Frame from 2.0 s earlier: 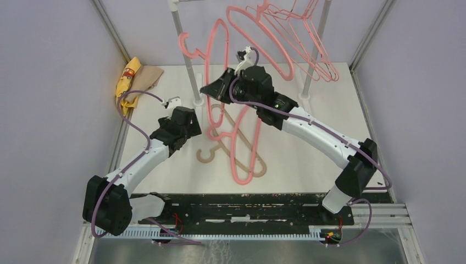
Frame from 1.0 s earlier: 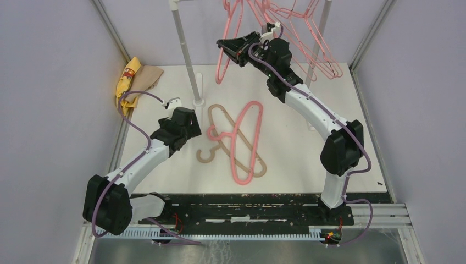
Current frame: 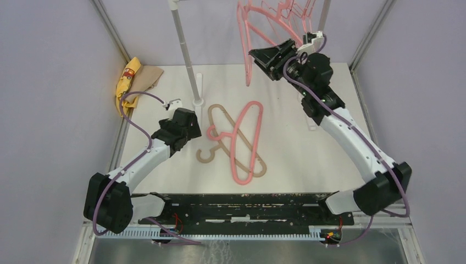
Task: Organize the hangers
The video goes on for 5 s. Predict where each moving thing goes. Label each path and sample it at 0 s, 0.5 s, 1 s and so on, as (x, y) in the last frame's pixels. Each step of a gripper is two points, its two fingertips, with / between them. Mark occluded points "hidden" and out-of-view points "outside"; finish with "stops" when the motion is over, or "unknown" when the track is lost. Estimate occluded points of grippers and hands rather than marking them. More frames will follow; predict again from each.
pink plastic hanger: (246, 40) (248, 38) (250, 38) (250, 40) (248, 40) (248, 40) (248, 39) (247, 37) (243, 35) (246, 35) (258, 35)
pink plastic hanger: (242, 141) (242, 141) (242, 141) (241, 141) (240, 139) (246, 131) (230, 109) (202, 70) (210, 43) (216, 37) (227, 38)
robot's left gripper: (175, 135)/(194, 130) (176, 137)/(195, 132) (177, 140)/(196, 134) (177, 141)/(196, 135) (176, 142)/(195, 136) (175, 141)/(194, 134) (174, 146)/(192, 137) stops
robot's right gripper: (252, 51)/(256, 59) (255, 113)/(267, 113) (239, 152)/(250, 148) (227, 153)/(237, 150) (232, 153)/(236, 152) (239, 145)/(242, 145) (221, 125)/(224, 125) (194, 88)/(196, 88) (203, 52)/(204, 53) (205, 38)/(206, 40) (223, 37)/(224, 39)

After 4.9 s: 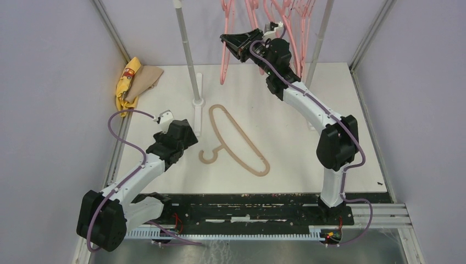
pink plastic hanger: (256, 35) (269, 35) (258, 35) (253, 38) (252, 39) (252, 40) (252, 40) (251, 40) (250, 40) (247, 39) (244, 37)
beige hanger: (235, 142) (235, 142) (235, 142) (235, 142) (235, 142) (235, 142) (236, 142) (245, 127) (230, 128) (210, 119) (191, 106)
robot's right gripper: (222, 37)/(222, 39) (233, 42)/(237, 50) (258, 97)/(272, 98) (254, 150)/(267, 143) (241, 171)/(250, 162) (238, 171)/(247, 162) (239, 163)/(240, 162) (249, 148)/(249, 148) (231, 149)/(231, 149) (212, 129)/(212, 129) (188, 132)/(188, 132)

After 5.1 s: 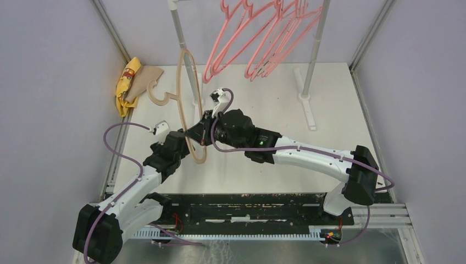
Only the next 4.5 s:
pink plastic hanger: (243, 36) (246, 39) (249, 40) (253, 40) (252, 39) (257, 39) (252, 39) stops
pink plastic hanger: (224, 39) (226, 42) (226, 42) (232, 40) (232, 38) (236, 38) (231, 40) (231, 39) (233, 39) (228, 44)
beige hanger: (186, 103) (189, 96) (202, 96) (190, 85) (185, 57) (200, 42) (205, 38) (210, 40) (206, 41) (210, 42)
robot's right gripper: (187, 132)/(187, 132) (188, 128)/(188, 128) (199, 131)/(199, 131) (189, 122)/(189, 122) (182, 84)/(182, 84) (195, 60)/(195, 60) (200, 46)/(200, 46) (203, 49)/(206, 57) (209, 86)/(222, 91) (248, 143)/(267, 136)

